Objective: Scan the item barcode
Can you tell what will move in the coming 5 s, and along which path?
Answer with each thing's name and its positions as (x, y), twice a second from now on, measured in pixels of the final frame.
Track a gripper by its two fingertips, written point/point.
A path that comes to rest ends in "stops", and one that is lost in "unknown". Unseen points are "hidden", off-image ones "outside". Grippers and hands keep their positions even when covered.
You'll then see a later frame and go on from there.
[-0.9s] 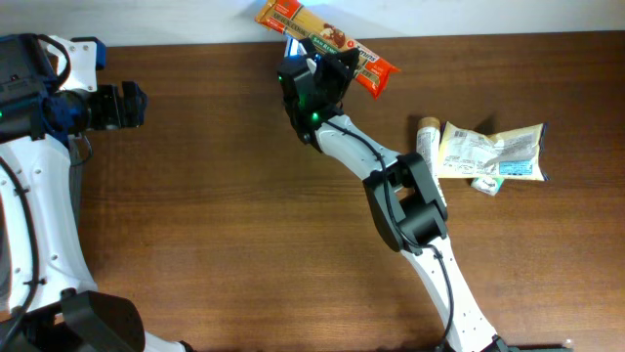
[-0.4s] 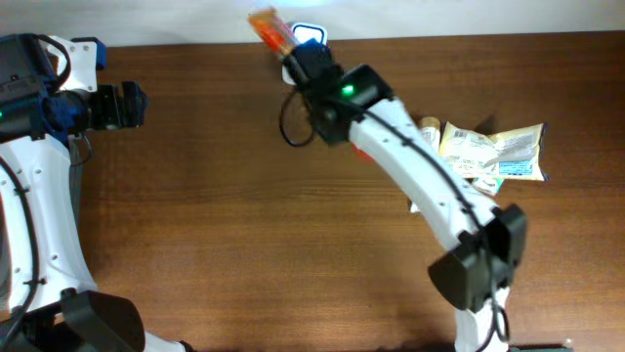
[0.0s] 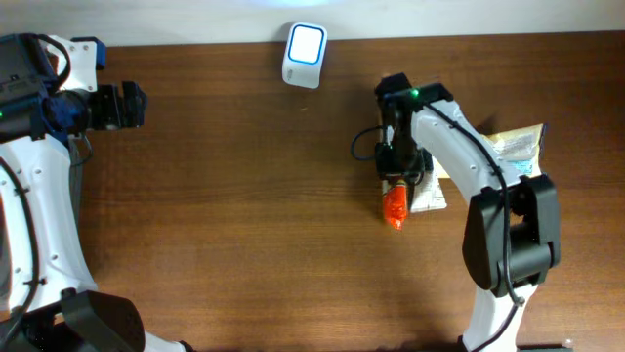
orange spaghetti packet: (394, 154) (408, 158) stops
robot's left gripper: (92, 97)/(146, 96) (91, 97)/(146, 96) (91, 97)/(146, 96) (91, 97)/(146, 96) (91, 96)/(146, 96) (91, 96)/(146, 95) (91, 96)/(146, 95) (123, 120)/(185, 130) (145, 198)/(205, 206) (175, 213)/(224, 230) (175, 213)/(224, 230)
robot's right gripper: (395, 179)/(397, 179) (415, 136)/(451, 137) (442, 137)/(510, 128) (481, 138)/(552, 133) (441, 207)/(494, 204) (435, 213)/(487, 209) stops

